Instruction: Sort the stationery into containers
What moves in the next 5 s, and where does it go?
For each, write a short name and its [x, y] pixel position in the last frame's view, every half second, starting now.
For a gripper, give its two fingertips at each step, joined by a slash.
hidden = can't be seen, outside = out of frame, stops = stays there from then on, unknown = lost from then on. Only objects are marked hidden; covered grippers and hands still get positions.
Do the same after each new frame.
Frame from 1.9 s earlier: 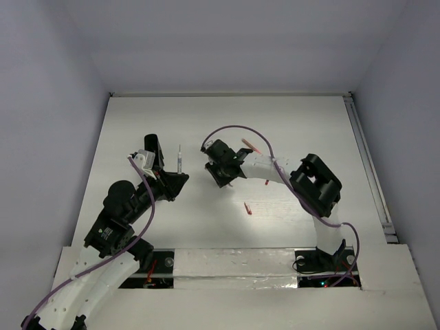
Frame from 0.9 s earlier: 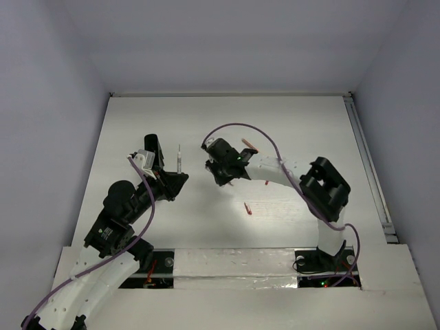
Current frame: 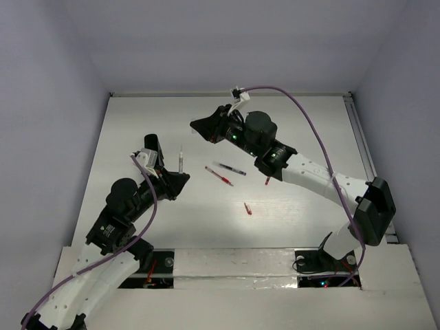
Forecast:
clear pen cap: [193, 126] [186, 128] [181, 134] [180, 135] [178, 137] [177, 141] [177, 144] [177, 147] [177, 148] stops
robot's right gripper: [193, 121]/[194, 120] [185, 122]/[186, 122] [180, 129]/[181, 129] [179, 130]/[180, 130] [177, 132]/[178, 131] [175, 137]/[177, 136] [175, 140]/[176, 140] [174, 144]/[175, 143] stops

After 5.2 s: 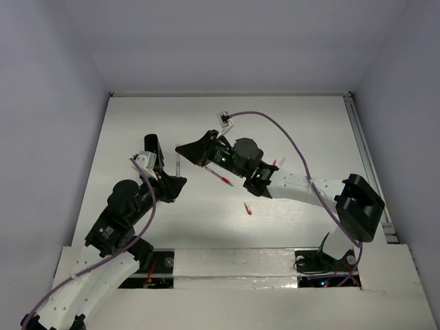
white pen with orange end: [178, 171] [181, 171] [183, 168] [179, 156] [183, 159] [189, 164] [195, 172] [198, 175] [199, 174] [197, 168] [197, 163]
clear pen cap: [178, 151] [183, 152] [187, 149] [181, 136] [185, 139] [191, 144] [199, 153] [201, 155] hidden hidden hidden
robot's left gripper: [183, 177]/[184, 177] [186, 178]/[187, 179] [184, 173]/[186, 174] [184, 162]/[186, 163] [167, 137]/[169, 137] [192, 167]/[193, 168] [203, 182]/[204, 183] [205, 184]/[206, 185] [205, 184]/[206, 185] [203, 175]/[204, 176] [203, 171]/[204, 172]
robot's right gripper: [176, 149]/[177, 148] [182, 152]/[183, 151] [186, 149]/[187, 148] [183, 160]/[184, 160] [186, 199]/[186, 199] [202, 167]/[212, 151] [195, 160]/[201, 142] [191, 158]/[193, 147] [192, 153]/[192, 151] [189, 148]/[189, 147] [186, 144]/[187, 143]

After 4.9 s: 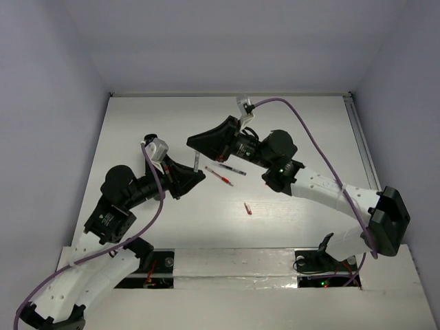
white pen with orange end: [197, 163] [198, 167] [198, 172] [195, 176] [193, 181] [192, 182] [192, 183] [190, 186] [188, 179] [181, 160] [164, 155]
clear pen cap: hidden hidden hidden hidden hidden hidden hidden hidden hidden [173, 137] [156, 141]
robot's left gripper: [203, 171]/[204, 172] [202, 174]/[203, 175] [201, 181]/[203, 182] [199, 184]/[200, 185] [198, 188]/[199, 189] [197, 189]/[198, 190] [195, 189]/[196, 190] [195, 191]/[197, 192] [195, 193]/[196, 194] [190, 160]/[191, 161] [173, 153]/[175, 153]
robot's right gripper: [186, 144]/[187, 143] [190, 147]/[190, 146] [190, 155]/[190, 154] [192, 160]/[192, 159] [186, 165]/[186, 164] [189, 169]/[189, 169] [179, 168]/[180, 168] [179, 172]/[180, 172] [184, 175]/[185, 175] [192, 180]/[198, 177] [218, 188]/[227, 182]

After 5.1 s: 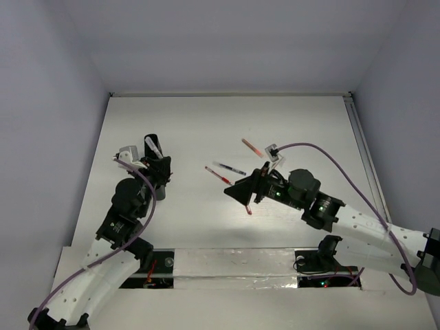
white pen with orange end: [159, 155] [142, 167] hidden hidden hidden hidden hidden hidden hidden hidden hidden
clear pen cap: [150, 143] [132, 156] hidden hidden hidden hidden hidden hidden hidden hidden hidden
robot's left gripper: [166, 156]/[168, 156] [146, 167]/[148, 166] [147, 167]/[149, 166] [147, 170]/[149, 169] [144, 169]/[146, 167] [143, 166]/[145, 164] [142, 169]/[147, 166] [141, 170]/[149, 164] [160, 150]/[162, 149] [214, 163]/[214, 163] [216, 170]/[217, 171]
robot's right gripper: [224, 189]/[233, 183] [231, 200]/[241, 192] [231, 199]/[242, 191] [236, 196]/[246, 187] [236, 196]/[247, 186] [234, 194]/[245, 185] [235, 193]/[246, 183] [237, 190]/[247, 181] [247, 182]/[247, 182] [260, 174]/[260, 174] [250, 172]/[250, 172]

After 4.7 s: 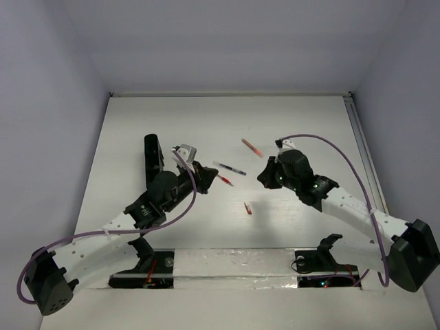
dark blue pen with clear cap: [230, 168] [230, 168] [230, 168] [230, 168] [228, 167] [204, 146] [179, 129] [148, 167] stops
robot's left gripper: [216, 169]/[216, 169] [218, 170]/[220, 171] [221, 174]/[222, 174] [207, 170]/[213, 174] [164, 161]/[180, 170] [138, 163]/[163, 168] [131, 165]/[157, 168] [127, 166]/[153, 168] stops
robot's right gripper: [258, 176]/[258, 176] [240, 163]/[242, 162] [223, 157]/[229, 153] [216, 163]/[223, 157] [218, 164]/[221, 161] [223, 149]/[223, 149] [162, 118]/[162, 118] [139, 152]/[139, 152] [136, 150]/[136, 150] [137, 154]/[137, 153] [139, 158]/[141, 156]

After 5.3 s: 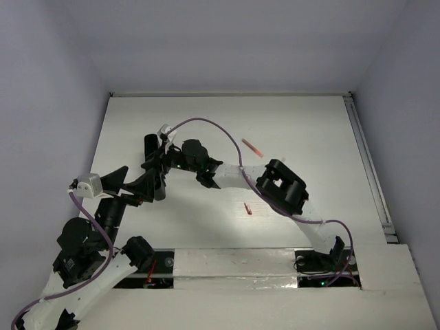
orange marker: [252, 148] hidden [252, 148] [252, 148] [248, 143] [222, 139] [158, 153] [148, 165] [144, 168] hidden hidden
robot's right gripper: [141, 164]/[146, 158] [174, 148]/[178, 145] [238, 128]/[246, 126] [246, 144]/[252, 141] [248, 140]/[248, 140] [221, 121]/[221, 121] [149, 143]/[149, 143] [139, 156]/[139, 156] [139, 158]/[139, 158] [140, 163]/[143, 160] [144, 162]/[149, 156]

